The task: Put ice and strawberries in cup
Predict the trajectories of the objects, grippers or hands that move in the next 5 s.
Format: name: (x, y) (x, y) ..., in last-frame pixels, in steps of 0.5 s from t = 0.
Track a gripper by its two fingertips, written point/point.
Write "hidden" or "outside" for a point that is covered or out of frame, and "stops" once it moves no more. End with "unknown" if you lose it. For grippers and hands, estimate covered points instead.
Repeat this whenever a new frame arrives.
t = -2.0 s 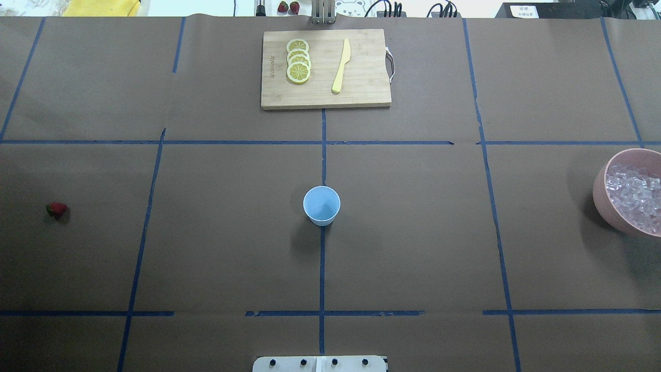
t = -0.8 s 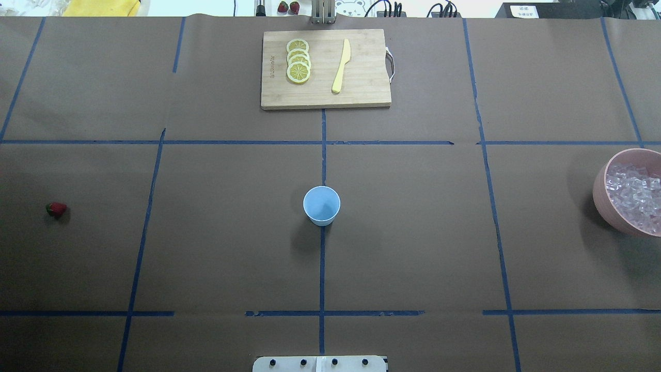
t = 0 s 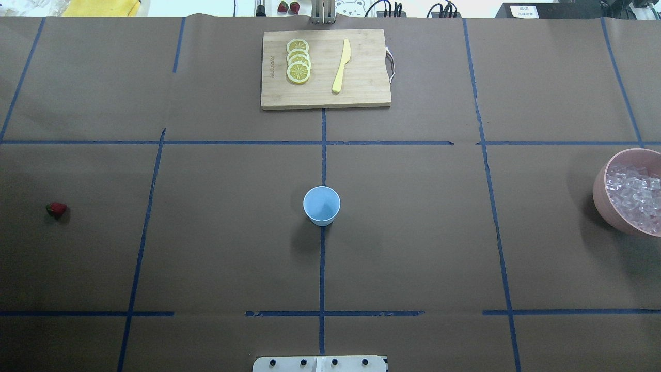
clear ice cube: (638, 187) (638, 187) (638, 187) (638, 187) (638, 187) (638, 187) (639, 186) hidden hidden (591, 160) (483, 168)
right gripper: outside outside outside outside (639, 180)/(653, 180) (639, 184)/(649, 184) (640, 185)/(647, 185) outside outside (588, 158)/(597, 158) (478, 167)/(489, 166)

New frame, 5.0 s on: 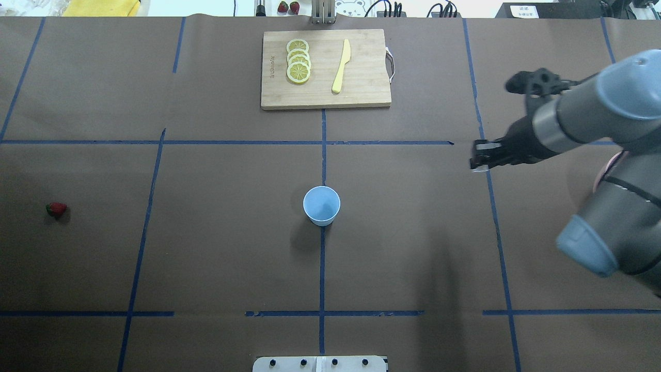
clear ice cube: (479, 168) (381, 191) hidden hidden hidden (320, 215) stops
right gripper: (474, 167)/(485, 166) (376, 190)/(387, 190) (331, 199)/(344, 199) (321, 198)/(337, 198) (313, 197)/(332, 197) (326, 194)/(348, 195) (392, 181)/(412, 180) (496, 175)/(513, 175) (610, 179)/(626, 180) outside outside

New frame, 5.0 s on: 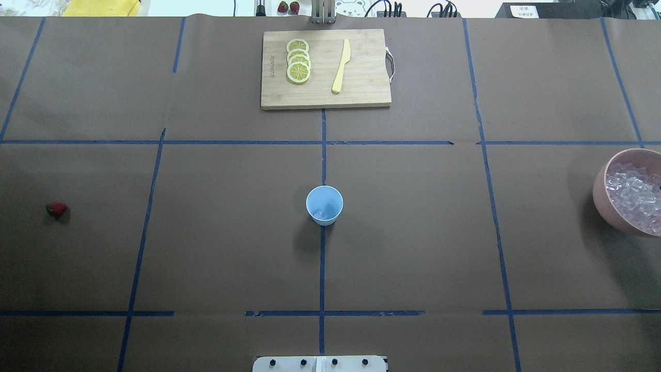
clear ice cube: (646, 211) (646, 211) (646, 211) (646, 211) (646, 211) (650, 210) hidden hidden (621, 145) (533, 160) (437, 178)
right gripper: outside (655, 205)/(660, 208) (650, 208)/(660, 211) (645, 210)/(653, 213) (645, 210)/(652, 213) (650, 208)/(656, 211) outside outside (619, 143)/(626, 144) (530, 158)/(538, 159) (433, 176)/(443, 176)

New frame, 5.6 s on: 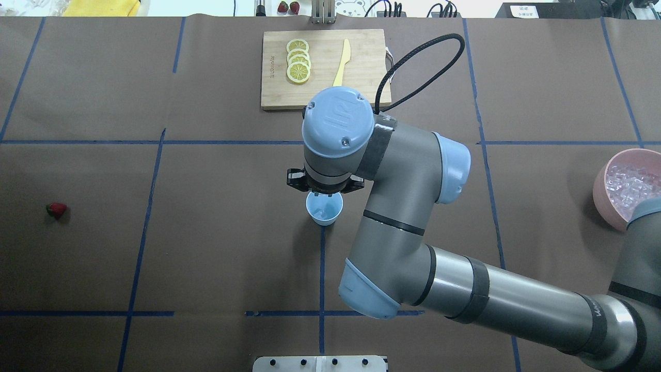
right gripper: (322, 195)/(333, 195) (319, 196)/(336, 196) (319, 196)/(343, 196) (412, 192)/(432, 193) (505, 189)/(522, 190) (586, 191)/(600, 194) (634, 196)/(642, 199) (648, 204)/(658, 209) (639, 215)/(654, 221) (632, 213)/(645, 220) (637, 207)/(643, 212)

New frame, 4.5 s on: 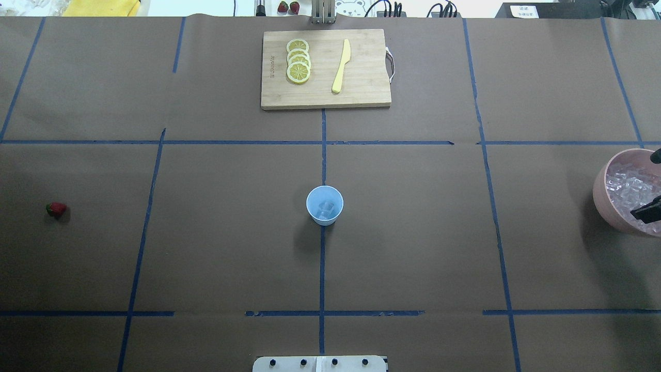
clear ice cube: (637, 211) (637, 211) hidden hidden hidden (577, 153) (465, 156) (391, 162) hidden (321, 207) (320, 209)
right gripper: (631, 214)/(646, 220) (637, 207)/(644, 213) outside outside outside (576, 151)/(582, 155) (461, 155)/(471, 157) (373, 167)/(386, 167) (333, 185)/(344, 185) (315, 194)/(332, 194) (318, 183)/(341, 183)

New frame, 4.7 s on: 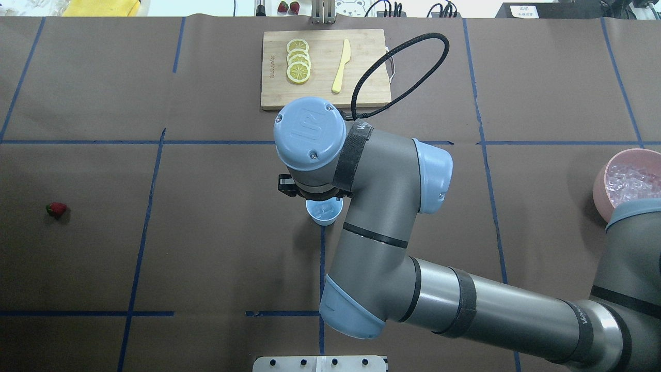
right gripper: (312, 195)/(334, 195) (323, 171)/(348, 171) (415, 133)/(439, 130) (551, 106)/(569, 103) outside outside outside outside outside outside outside
left gripper: outside outside outside outside outside outside outside (54, 210)/(34, 208) (66, 213)/(47, 211) stops

